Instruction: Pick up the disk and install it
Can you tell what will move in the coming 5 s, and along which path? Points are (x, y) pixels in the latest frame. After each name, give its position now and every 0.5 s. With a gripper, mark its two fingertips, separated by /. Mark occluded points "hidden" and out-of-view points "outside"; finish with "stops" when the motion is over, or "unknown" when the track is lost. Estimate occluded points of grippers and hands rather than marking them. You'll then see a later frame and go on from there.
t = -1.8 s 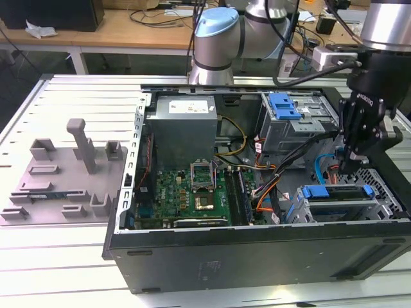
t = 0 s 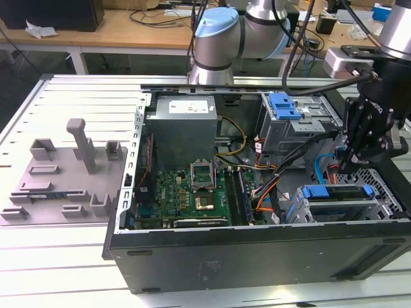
gripper: (345, 166)/(347, 169) (348, 167)/(350, 170) (352, 169)/(353, 172) (355, 171)/(357, 174) (354, 171)/(356, 174) (354, 171)/(356, 174) (353, 171)/(355, 175) (355, 174)/(356, 177) stops

